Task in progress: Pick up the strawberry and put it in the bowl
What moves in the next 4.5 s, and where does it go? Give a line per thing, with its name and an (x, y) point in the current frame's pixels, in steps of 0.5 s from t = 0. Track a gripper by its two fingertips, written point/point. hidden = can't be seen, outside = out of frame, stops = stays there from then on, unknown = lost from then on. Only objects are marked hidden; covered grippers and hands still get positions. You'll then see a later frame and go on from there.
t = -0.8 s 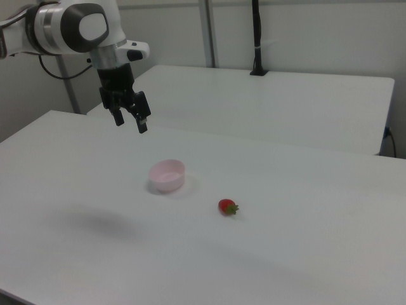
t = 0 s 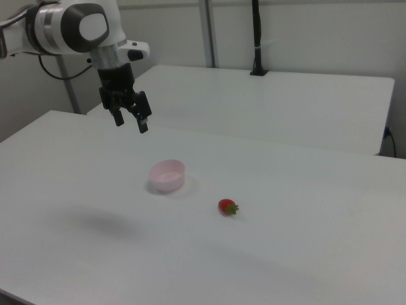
red strawberry: (228, 207) (228, 207) (228, 206) (230, 206) (229, 206) (222, 200) (203, 178) (193, 178) (182, 177) (172, 177)
gripper: (145, 132)/(123, 126) (174, 137)/(144, 136) (224, 166)/(192, 167) (248, 196)/(218, 201) (242, 203)/(223, 207) (236, 204)/(222, 207) (212, 177)/(198, 179) (182, 168)/(170, 168) (177, 175)/(166, 174) (179, 169)/(157, 167)

